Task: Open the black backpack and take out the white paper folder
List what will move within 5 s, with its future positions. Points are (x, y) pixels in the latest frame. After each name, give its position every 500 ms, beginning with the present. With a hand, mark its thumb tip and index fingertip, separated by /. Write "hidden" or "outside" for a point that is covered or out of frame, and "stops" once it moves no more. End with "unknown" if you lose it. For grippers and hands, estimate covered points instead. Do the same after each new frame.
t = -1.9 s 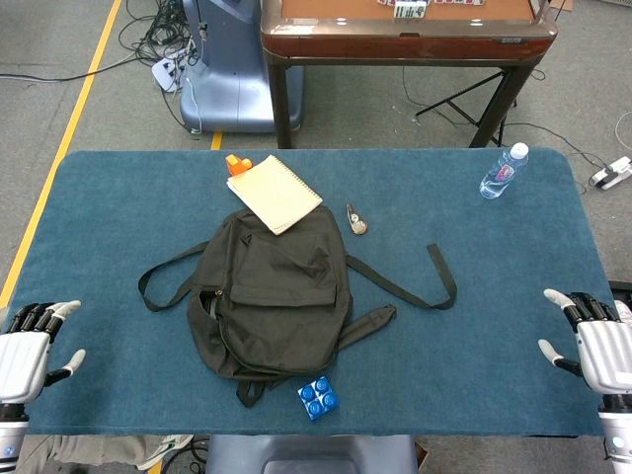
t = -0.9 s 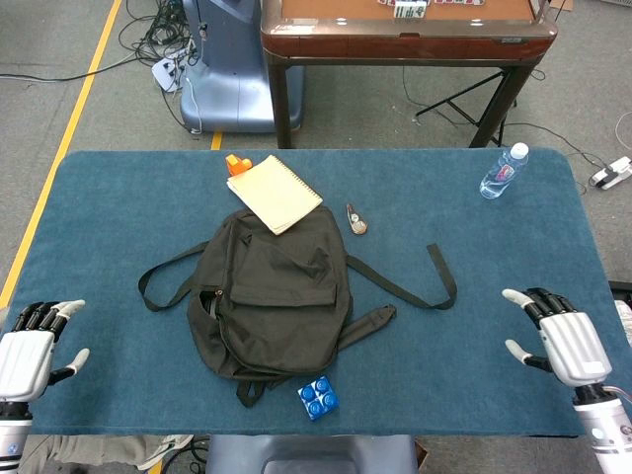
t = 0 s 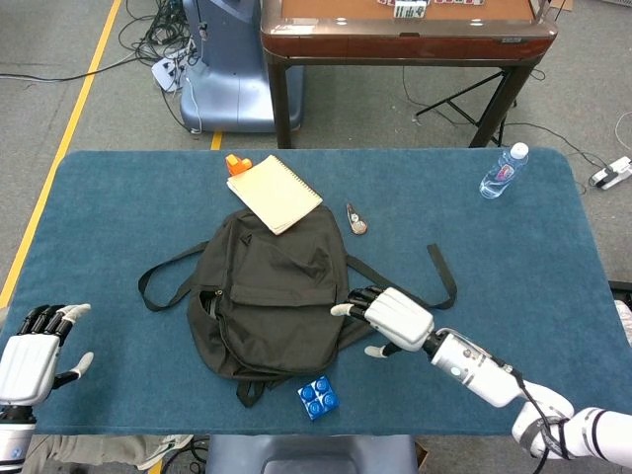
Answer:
left robot hand: (92, 354)/(90, 306) (93, 355)/(91, 308) (90, 358)/(88, 310) (89, 358)/(87, 311) (89, 357)/(87, 310) (107, 341)/(111, 294) (185, 331)/(199, 294) (262, 343)/(284, 317) (265, 332)/(291, 309) (263, 324)/(291, 302) (258, 323)/(289, 297)
right robot hand: (366, 351)/(332, 311) (340, 365)/(299, 335) (328, 367)/(288, 339) (315, 357)/(276, 328) (297, 342)/(278, 321) (287, 309)/(278, 285) (293, 259)/(288, 232) (307, 239)/(310, 211) (313, 238)/(315, 209) (316, 234)/(318, 206) (315, 230)/(318, 202)

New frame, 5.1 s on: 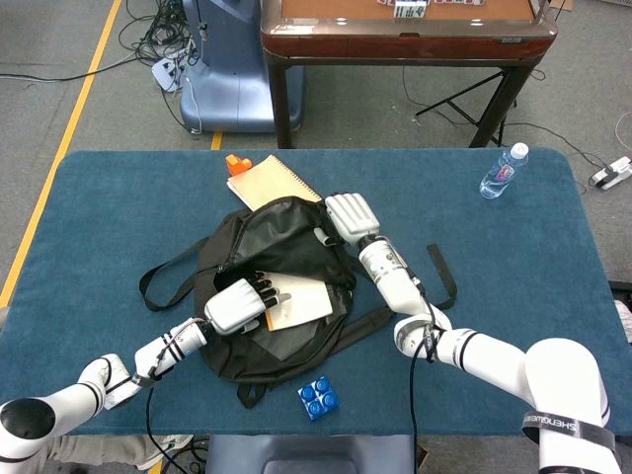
white paper folder with yellow spine: (293, 297) (293, 297) (293, 297) (297, 295) (299, 289) (289, 288) (258, 279) (212, 259) (185, 240) (198, 240) (228, 279)
left robot hand: (259, 323)/(290, 295) (255, 330)/(291, 296) (267, 329)/(301, 294) (275, 328)/(305, 289) (278, 313)/(298, 290) (272, 300)/(286, 285) (233, 285)/(249, 274) (179, 261)/(193, 247) (155, 245)/(164, 227) (174, 244)/(183, 224) (208, 289)/(221, 265)
right robot hand: (315, 230)/(318, 202) (317, 233)/(320, 205) (320, 233)/(322, 205) (324, 232)/(326, 204) (326, 229)/(329, 202) (328, 228)/(331, 201) (325, 236)/(327, 209) (319, 263)/(312, 233) (316, 305)/(288, 259) (325, 325)/(288, 272) (347, 306)/(313, 249)

